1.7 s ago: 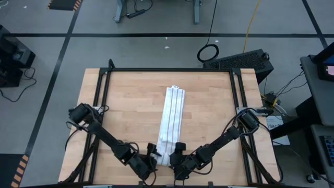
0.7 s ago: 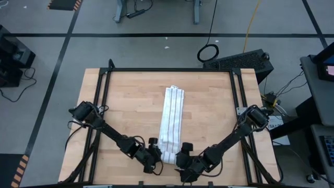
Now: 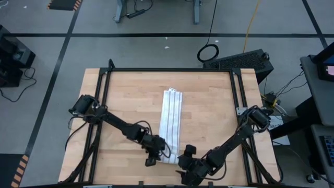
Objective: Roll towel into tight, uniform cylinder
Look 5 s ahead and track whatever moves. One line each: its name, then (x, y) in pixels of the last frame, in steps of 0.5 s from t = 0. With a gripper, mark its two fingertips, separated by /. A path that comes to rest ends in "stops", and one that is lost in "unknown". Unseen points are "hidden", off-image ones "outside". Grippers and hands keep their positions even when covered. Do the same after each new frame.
robot's left gripper: (160, 157)/(160, 160) (164, 155)/(164, 158) (161, 158)/(161, 160) (160, 159)/(160, 161) (160, 159)/(160, 161) (160, 158)/(160, 161) (157, 147)/(155, 155) (159, 160)/(156, 170) (164, 151)/(162, 165) (162, 155)/(158, 170) (163, 155)/(159, 169)
robot's right gripper: (176, 170)/(178, 158) (180, 165)/(182, 152) (175, 165)/(177, 153) (173, 170)/(174, 158) (171, 169)/(173, 157) stops

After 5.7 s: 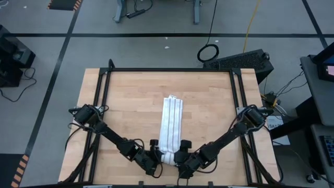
white striped towel: (170, 131) (172, 134) (173, 133) (173, 132) (173, 131) (173, 131) (174, 131) (175, 134) (176, 139) (174, 137) (170, 133)
robot's left gripper: (163, 156)/(162, 163) (163, 161)/(162, 165) (164, 158)/(164, 161) (162, 157)/(162, 161) (164, 154)/(164, 157) (163, 154)/(164, 157) (164, 153)/(164, 156) (163, 153)/(164, 157) (162, 150)/(161, 156) (159, 148)/(154, 158) (149, 118)/(150, 128)
robot's right gripper: (175, 165)/(176, 154) (178, 169)/(179, 157) (176, 170)/(177, 158) (172, 166)/(174, 152) (172, 167)/(175, 154) (172, 165)/(175, 152) (171, 162)/(175, 150) (173, 162)/(174, 157) (172, 165)/(173, 162) (172, 169)/(173, 167) (170, 155)/(170, 152)

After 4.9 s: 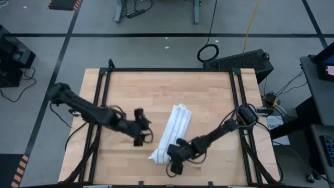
white striped towel: (171, 135) (164, 126) (164, 126) (163, 126) (163, 125) (163, 125) (163, 124) (158, 124) stops
robot's left gripper: (152, 124)/(152, 135) (144, 123)/(144, 132) (151, 143)/(147, 156) (154, 139)/(151, 152) (154, 143)/(150, 155) (151, 139)/(148, 150) (151, 142)/(150, 147) (150, 147)/(149, 148) (149, 146)/(149, 148) stops
robot's right gripper: (172, 160)/(172, 157) (166, 150)/(166, 148) (164, 152)/(165, 150) (162, 149)/(162, 147) (162, 149)/(162, 147) (161, 149)/(162, 147) (162, 149)/(162, 147) (169, 150)/(170, 140) (166, 153)/(167, 140) (165, 153)/(164, 139) (164, 154)/(163, 140)

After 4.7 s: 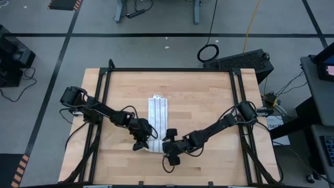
robot's left gripper: (148, 146)/(148, 147) (148, 145)/(147, 147) (148, 145)/(148, 146) (147, 141)/(147, 147) (144, 138)/(143, 147) (147, 137)/(147, 148) (151, 135)/(150, 149) (151, 137)/(150, 147) (152, 143)/(152, 145) (153, 142)/(153, 144) (151, 140)/(151, 142)
robot's right gripper: (164, 155)/(163, 141) (163, 153)/(163, 140) (163, 148)/(163, 144) (162, 146)/(162, 145) (161, 147)/(161, 145) (161, 144)/(162, 143) (162, 143)/(162, 142) (161, 143)/(162, 142) (162, 144)/(162, 142) (168, 144)/(168, 136) (166, 146)/(166, 136)

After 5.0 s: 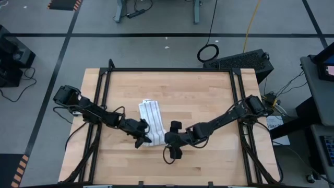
white striped towel: (152, 123) (148, 124) (148, 124) (148, 124) (148, 125) (150, 129) (152, 134) (154, 136) stops
robot's left gripper: (151, 140)/(151, 142) (146, 140)/(146, 141) (146, 139)/(146, 141) (145, 139)/(145, 141) (144, 139)/(144, 143) (135, 141)/(135, 146) (135, 124)/(137, 129) (144, 128)/(144, 130) (149, 124)/(148, 126) (143, 142)/(141, 144) (151, 152)/(147, 164)
robot's right gripper: (166, 146)/(166, 136) (161, 144)/(160, 132) (157, 144)/(155, 132) (158, 145)/(156, 133) (159, 145)/(157, 134) (159, 146)/(159, 138) (162, 154)/(162, 147) (161, 157)/(162, 150) stops

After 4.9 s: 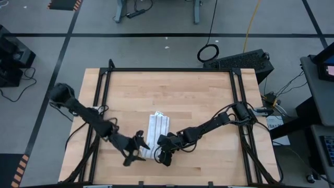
white striped towel: (156, 136) (156, 136) (157, 137) (159, 137) (160, 143) (158, 140) (156, 137) stops
robot's left gripper: (150, 150)/(145, 161) (154, 150)/(150, 162) (152, 149)/(149, 161) (151, 146)/(150, 158) (151, 155)/(150, 158) (150, 150)/(150, 153) (151, 146)/(151, 148) (151, 146)/(152, 148) (152, 144)/(153, 146) (149, 145)/(151, 148) (146, 131)/(145, 135)
robot's right gripper: (159, 157)/(161, 150) (159, 157)/(161, 151) (159, 157)/(161, 151) (159, 157)/(161, 151) (168, 152)/(169, 140) (164, 160)/(166, 147) (159, 156)/(161, 143) (157, 154)/(159, 143) (158, 154)/(160, 144) (158, 151)/(159, 146) (158, 151)/(159, 146)

